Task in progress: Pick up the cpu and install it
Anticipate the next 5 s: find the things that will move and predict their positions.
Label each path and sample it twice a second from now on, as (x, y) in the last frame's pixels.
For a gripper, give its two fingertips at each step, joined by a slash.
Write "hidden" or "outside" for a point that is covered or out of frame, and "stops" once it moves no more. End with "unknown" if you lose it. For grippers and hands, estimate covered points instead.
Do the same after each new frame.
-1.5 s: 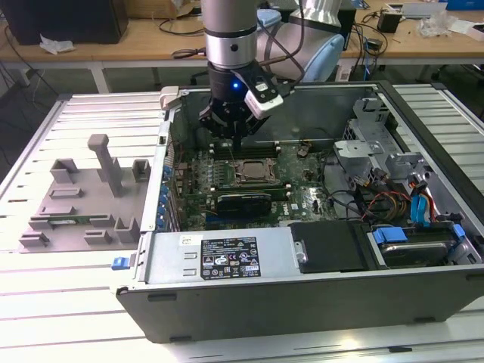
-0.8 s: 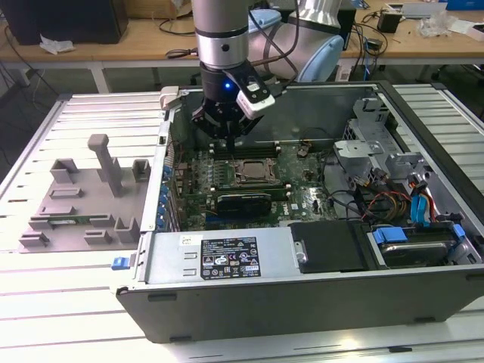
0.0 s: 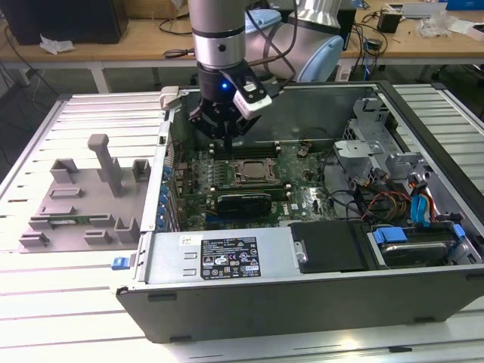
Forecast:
thin metal CPU socket lever: (231, 153) (231, 153) (231, 153) (231, 153) (231, 153) (231, 153) (232, 152) (236, 152) (245, 152) stops
gripper: (229, 154)/(229, 155) (225, 154)/(224, 154) (222, 149)/(222, 149) (221, 144)/(221, 144) (220, 140)/(220, 140) (220, 140)/(220, 140) (223, 141)/(222, 141) (230, 141)/(230, 141) (238, 140)/(238, 140) stops

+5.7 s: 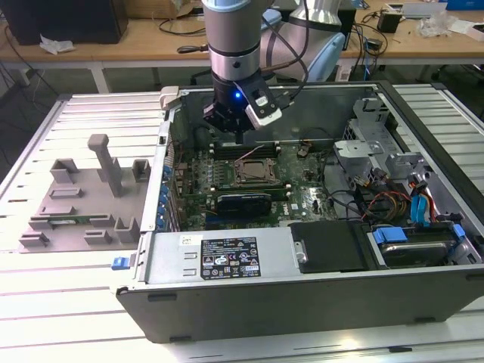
gripper: (240, 143)/(240, 143) (243, 145)/(243, 145) (246, 148)/(246, 148) (249, 150)/(249, 150) (251, 152)/(251, 152) (252, 150)/(251, 150) (253, 153)/(252, 153) (253, 155)/(253, 155) stops

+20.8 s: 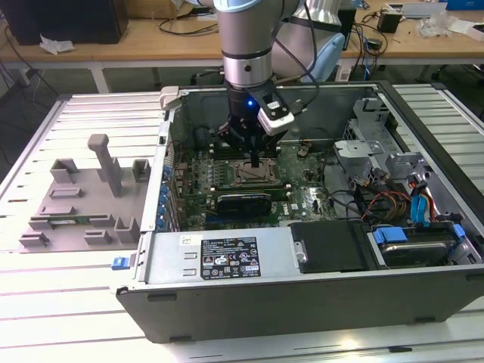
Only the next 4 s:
gripper: (256, 167)/(256, 167) (256, 162)/(256, 162) (256, 162)/(256, 162) (254, 162)/(254, 162) (247, 162)/(247, 162) (247, 163)/(247, 163) (248, 165)/(247, 165) (251, 167)/(250, 167) (256, 169)/(256, 169)

